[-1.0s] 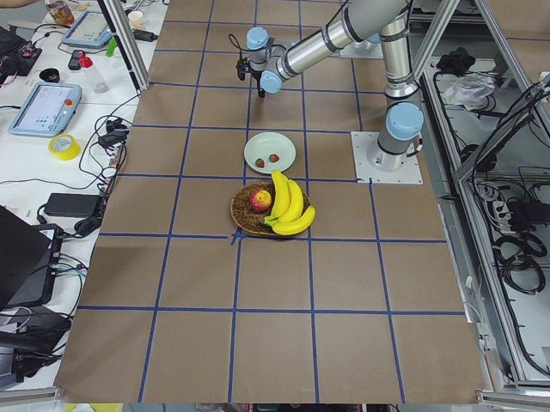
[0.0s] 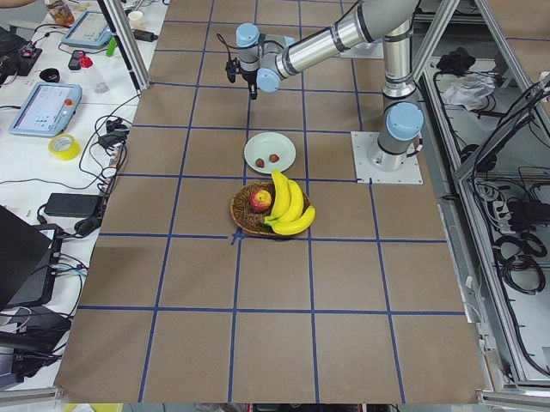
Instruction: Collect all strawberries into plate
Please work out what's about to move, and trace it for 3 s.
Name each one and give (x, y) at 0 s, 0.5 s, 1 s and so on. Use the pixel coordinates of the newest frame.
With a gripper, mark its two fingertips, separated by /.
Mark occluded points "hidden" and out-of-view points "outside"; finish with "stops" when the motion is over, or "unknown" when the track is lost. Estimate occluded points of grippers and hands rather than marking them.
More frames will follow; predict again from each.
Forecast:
red strawberry: (253, 97) (256, 122) (258, 145) (255, 150) (251, 154) stops
robot's left gripper: (253, 103)/(252, 97) (254, 135)/(254, 128) (261, 149)/(261, 141) (256, 144)/(256, 128) (253, 111)/(253, 94) (260, 70)/(263, 55) (267, 57)/(269, 40)

